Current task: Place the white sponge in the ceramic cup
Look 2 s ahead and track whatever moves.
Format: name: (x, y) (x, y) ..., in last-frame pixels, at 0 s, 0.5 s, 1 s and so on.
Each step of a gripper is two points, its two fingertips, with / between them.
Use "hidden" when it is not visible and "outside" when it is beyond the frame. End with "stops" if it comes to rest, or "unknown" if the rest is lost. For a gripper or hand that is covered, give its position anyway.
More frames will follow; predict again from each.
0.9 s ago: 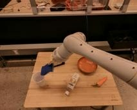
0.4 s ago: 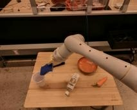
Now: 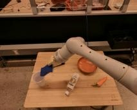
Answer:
blue sponge: (47, 70) (45, 72) (44, 73) (42, 73) (42, 74)
robot's right gripper: (51, 67)/(50, 67) (50, 69)/(49, 68) (48, 69)/(47, 69) (46, 70)/(46, 70) (48, 71)/(42, 70)

